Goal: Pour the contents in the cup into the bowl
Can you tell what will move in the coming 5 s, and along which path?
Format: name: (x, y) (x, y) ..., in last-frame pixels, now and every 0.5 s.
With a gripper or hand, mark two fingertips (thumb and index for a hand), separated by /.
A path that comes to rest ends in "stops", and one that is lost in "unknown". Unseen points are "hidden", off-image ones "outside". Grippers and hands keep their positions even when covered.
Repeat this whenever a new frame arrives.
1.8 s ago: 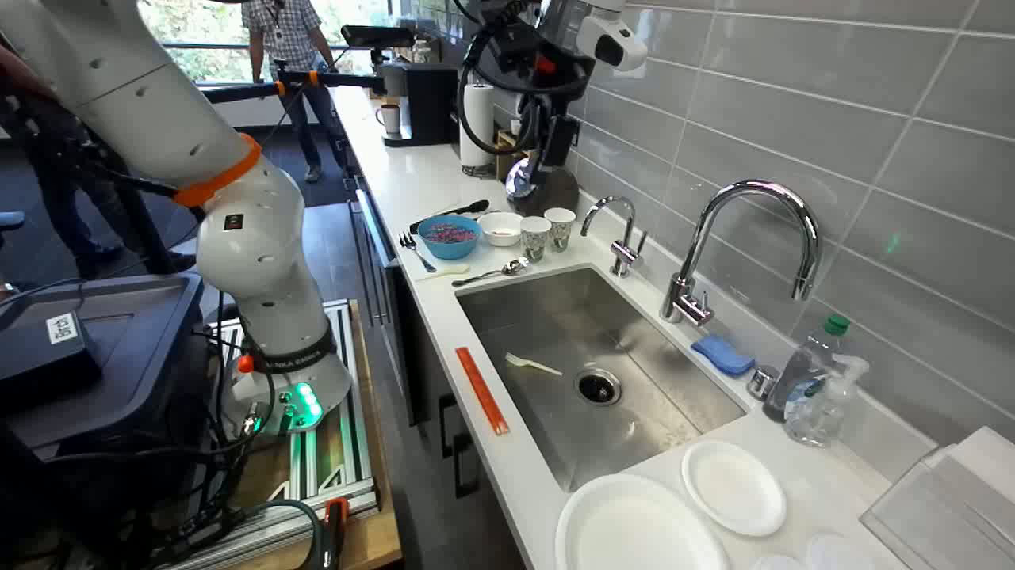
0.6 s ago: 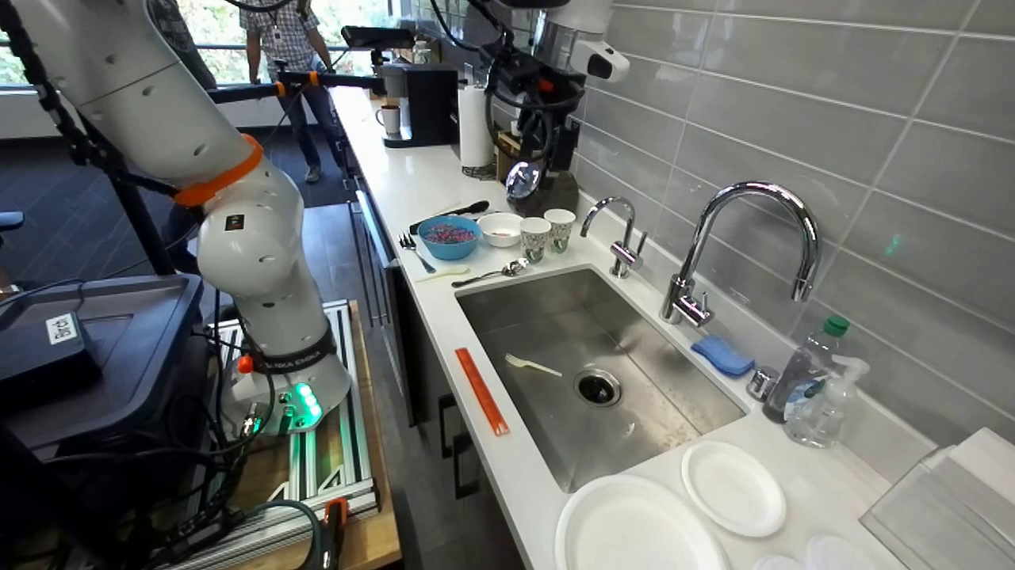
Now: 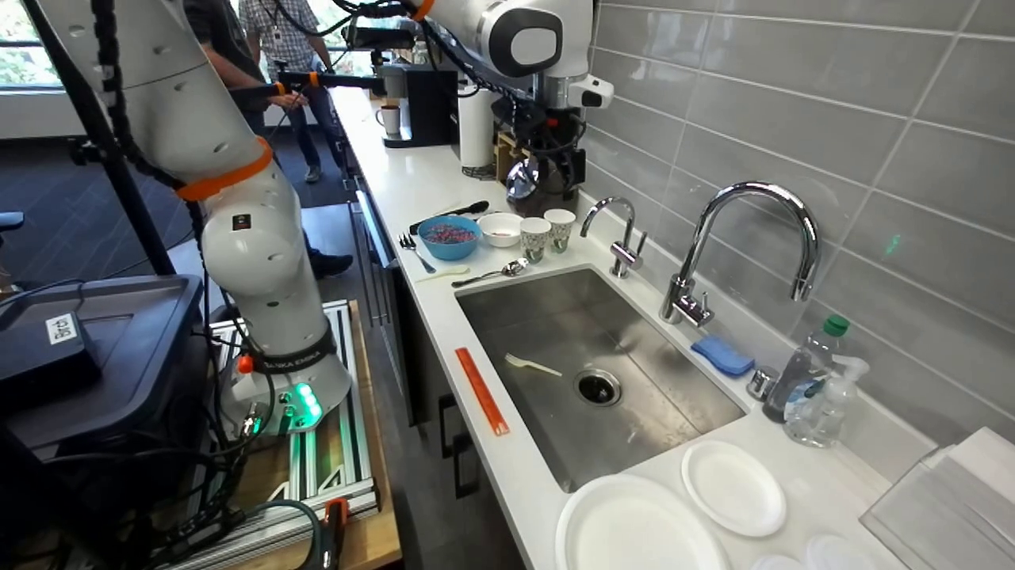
white mug: (389, 119) (389, 119) hidden hidden hidden hidden hidden hidden hidden (193, 33) (164, 24)
human hand: (303, 98)/(300, 108) (374, 107)/(374, 115) outside outside outside outside outside outside (238, 21)/(241, 28) (188, 24)/(191, 31) (158, 15)/(162, 23)
gripper: (568, 199)/(544, 181) (556, 215)/(533, 199) (555, 217)/(532, 200) (559, 223)/(535, 207) (549, 230)/(525, 214) (551, 232)/(526, 217) (556, 234)/(533, 219) (554, 237)/(541, 229) (550, 234)/(549, 234) (550, 229)/(549, 229) (553, 211)/(552, 211)

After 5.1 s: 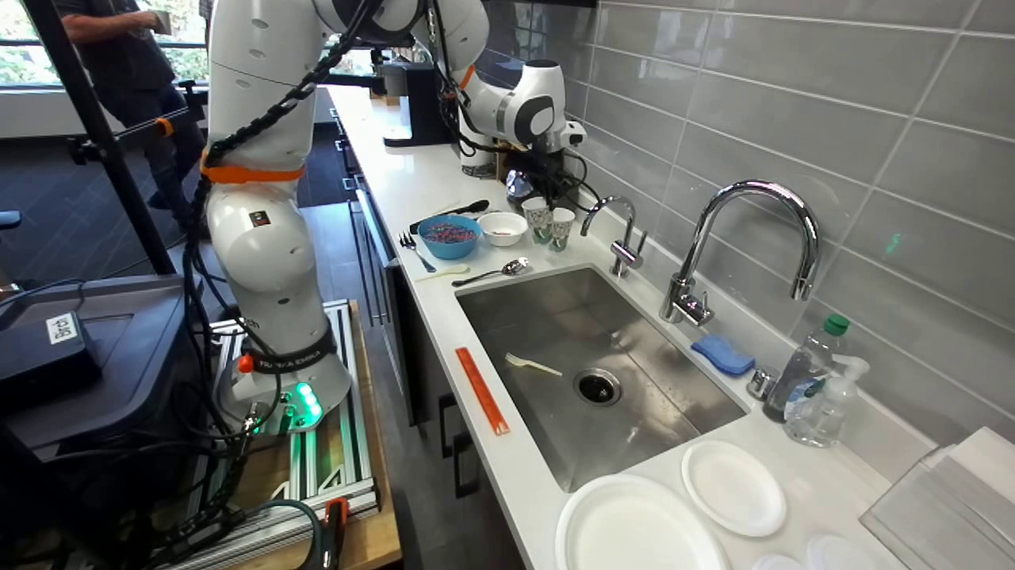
patterned paper cup: (538, 220) (519, 216) (485, 217) (459, 218) (445, 218) (437, 217) (432, 216) (426, 211) (423, 207) (429, 208) (440, 209)
white mug: (160, 22) hidden hidden hidden hidden hidden (111, 10) (114, 20) stops
human hand: (154, 14)/(159, 22) (126, 6)/(128, 14) outside outside outside outside (108, 3)/(113, 11) (110, 13)/(116, 20) stops
gripper: (552, 209)/(551, 209) (537, 200)/(536, 200) (503, 201)/(501, 200) (478, 204)/(477, 204) (461, 206)/(460, 206) (460, 208)/(459, 207) (457, 209)/(456, 208) (443, 206)/(442, 205) (442, 204)/(440, 203) (449, 204)/(448, 203) (458, 203)/(456, 202)

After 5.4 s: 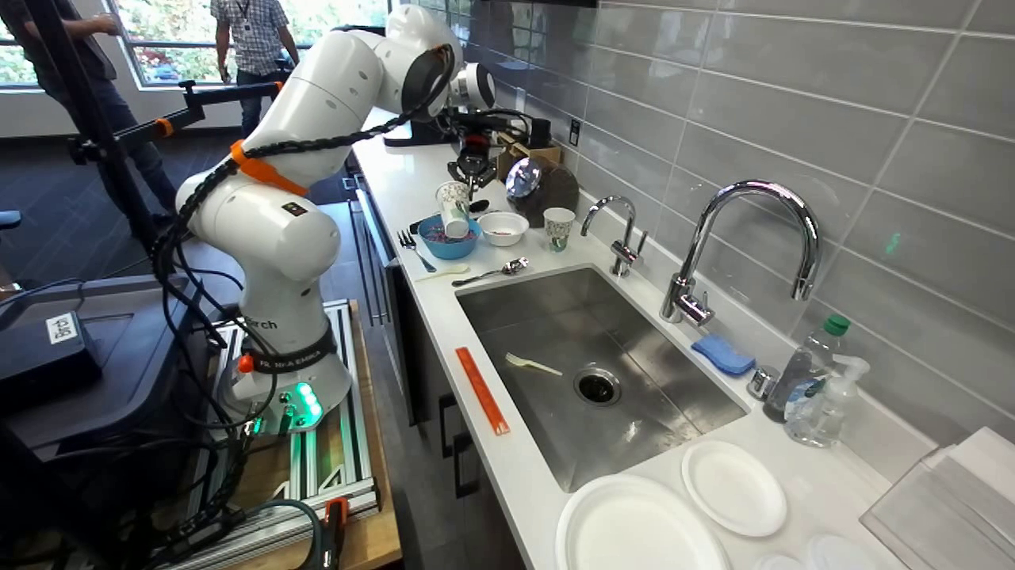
patterned paper cup: (454, 209) (463, 209) (470, 207) (471, 205) (471, 202) (471, 195) (474, 190) (476, 184) (477, 178) (476, 170) (477, 166)
white mug: (116, 24) (116, 22) (116, 22) (116, 22) (116, 22) (116, 22) (116, 23) (117, 23) (123, 24) (146, 23) (142, 23)
human hand: (111, 16)/(117, 22) (111, 14)/(117, 21) (111, 14)/(117, 21) (111, 14)/(117, 21) (111, 14)/(117, 21) (111, 14)/(117, 21) (112, 15)/(118, 21) (112, 15)/(119, 22) (119, 16)/(125, 22) (142, 16)/(147, 22) (136, 16)/(141, 23)
gripper: (471, 199)/(470, 199) (480, 196)/(478, 197) (485, 192)/(483, 192) (484, 192)/(483, 192) (483, 188)/(482, 189) (479, 180)/(478, 181) (481, 176)/(480, 177) (484, 172)/(483, 173) (482, 163)/(481, 164) (480, 157)/(480, 158) (480, 155)/(479, 156)

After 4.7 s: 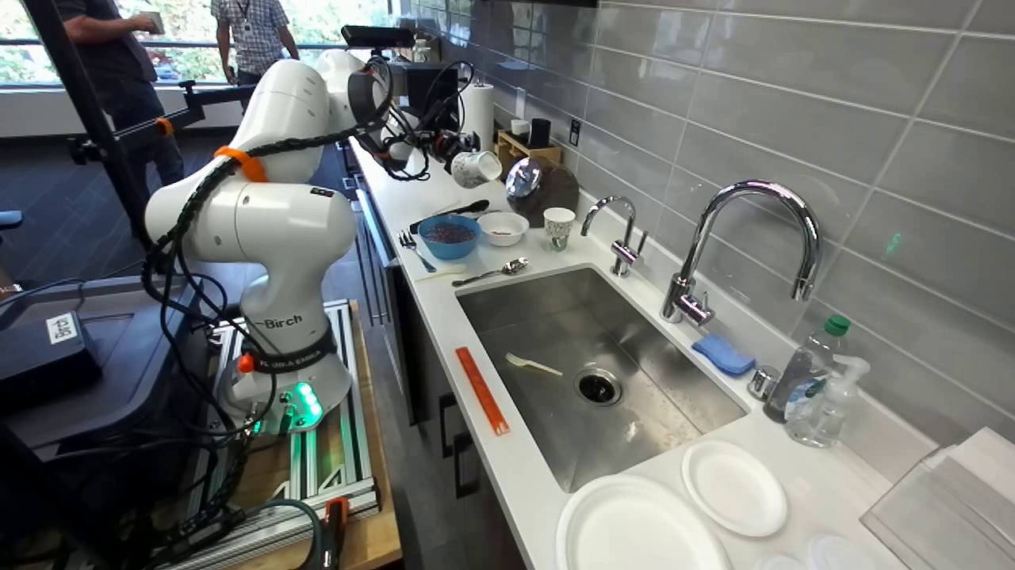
patterned paper cup: (476, 168) (477, 166) (479, 164) (484, 166) (495, 176) (504, 184) (511, 191) (519, 198) (523, 205) (526, 216) (527, 222)
white mug: (154, 22) (136, 24) (119, 25) (97, 24) hidden hidden hidden hidden hidden hidden hidden
human hand: (149, 16)/(154, 22) (130, 17)/(134, 23) (110, 17)/(115, 24) (87, 17)/(92, 24) (47, 21)/(52, 27) outside outside outside outside outside outside
gripper: (480, 156)/(479, 157) (481, 154)/(480, 155) (483, 152)/(482, 153) (491, 154)/(490, 155) (502, 165)/(501, 166) (513, 169)/(512, 170) (523, 172)/(522, 173) (532, 177)/(531, 178) (538, 191)/(537, 191) (539, 202)/(538, 203) (538, 207)/(538, 207)

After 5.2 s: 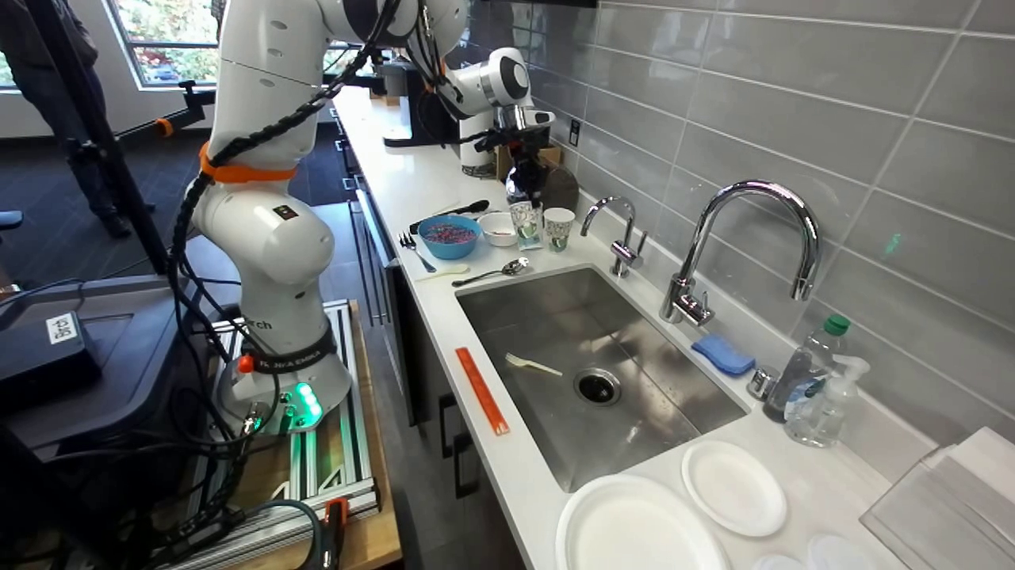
patterned paper cup: (527, 223) (527, 223) (531, 216) (538, 210) (544, 208) (545, 209) (543, 216) (538, 223) (533, 230) stops
gripper: (538, 207)/(537, 207) (537, 207)/(536, 207) (541, 200)/(540, 200) (549, 192)/(549, 192) (555, 191)/(554, 191) (556, 195)/(555, 194) (554, 206)/(553, 205) (548, 215)/(548, 214) (543, 224)/(543, 223) (539, 228)/(539, 227) (536, 230)/(535, 229)

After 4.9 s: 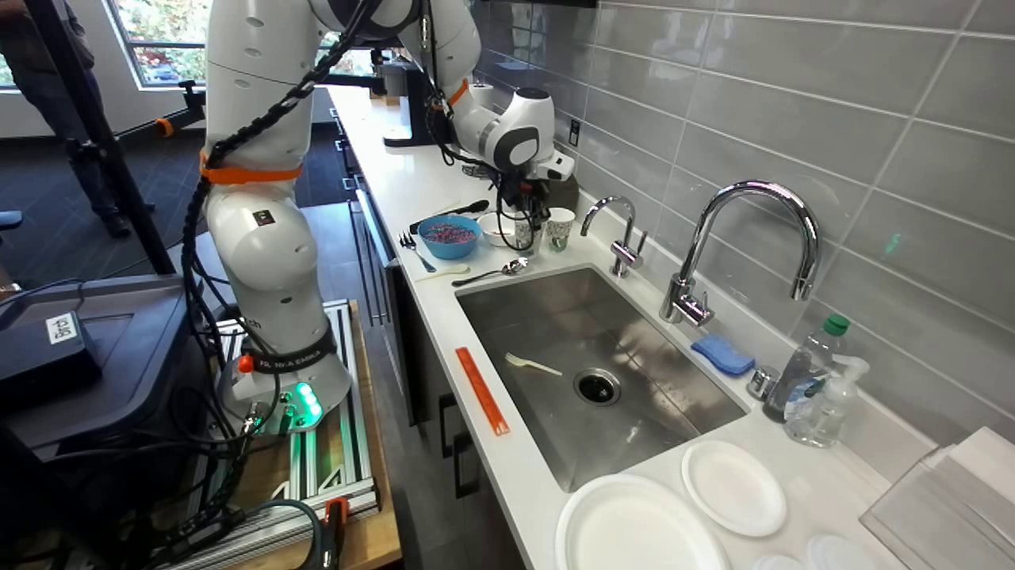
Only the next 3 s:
gripper: (536, 229)/(536, 228) (535, 235)/(534, 233) (541, 234)/(532, 221) (546, 221)/(531, 202) (539, 206)/(523, 189) (513, 194)/(498, 179) (502, 187)/(486, 173)

